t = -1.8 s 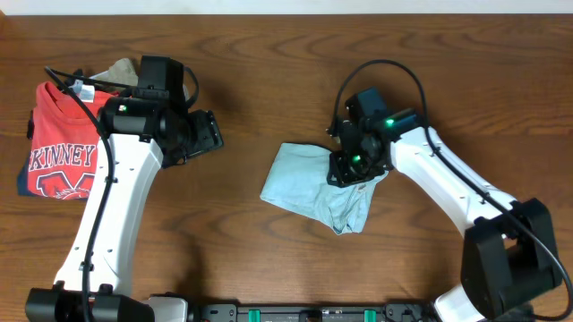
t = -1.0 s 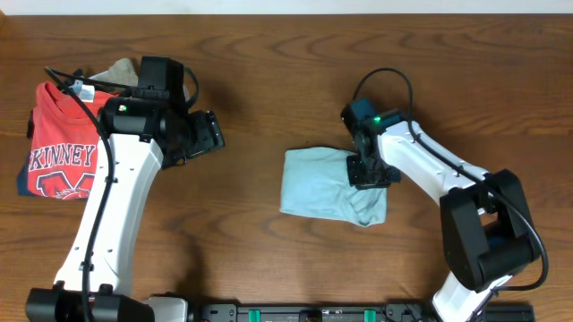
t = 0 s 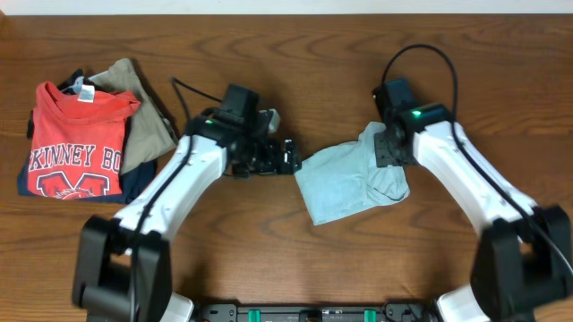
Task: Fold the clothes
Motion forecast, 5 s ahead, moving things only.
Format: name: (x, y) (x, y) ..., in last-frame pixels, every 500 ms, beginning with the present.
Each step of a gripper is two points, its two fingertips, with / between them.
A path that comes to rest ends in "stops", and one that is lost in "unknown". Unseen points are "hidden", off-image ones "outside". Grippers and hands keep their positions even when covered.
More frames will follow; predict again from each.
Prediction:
light blue shirt: (352, 177) (352, 177) (347, 168) (232, 137) (113, 127) (87, 128) (85, 131) stops
robot's left gripper: (266, 169)/(303, 167) (302, 185)/(334, 181) (317, 181)/(318, 180) (179, 101)/(181, 101) (34, 149)/(48, 137) (43, 149)/(75, 114) (169, 132)/(209, 119) (161, 181)/(208, 174) (121, 213)/(179, 210) (117, 223)/(176, 220) (117, 223)/(176, 220)
robot's right gripper: (386, 155)/(411, 153) (398, 150)/(425, 149) (402, 154)/(429, 154) (414, 155)/(441, 156) (414, 155)/(441, 156) (412, 154)/(443, 155) (367, 133)/(408, 133) (421, 132)/(465, 142) (434, 165)/(481, 173) (421, 208)/(465, 218) (420, 209)/(465, 219)

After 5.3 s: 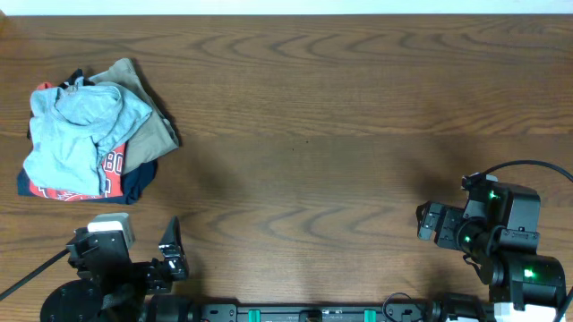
robot's left gripper: (117, 223)/(176, 220) (117, 223)/(176, 220) (117, 223)/(177, 220) (117, 223)/(177, 220) (117, 223)/(177, 220) (117, 223)/(177, 220) (119, 228)/(177, 224) (134, 198)/(185, 192) (143, 184)/(190, 178) stops
robot's right gripper: (419, 210)/(464, 218) (429, 196)/(478, 202) (419, 176)/(471, 170) (415, 182)/(466, 177) stops

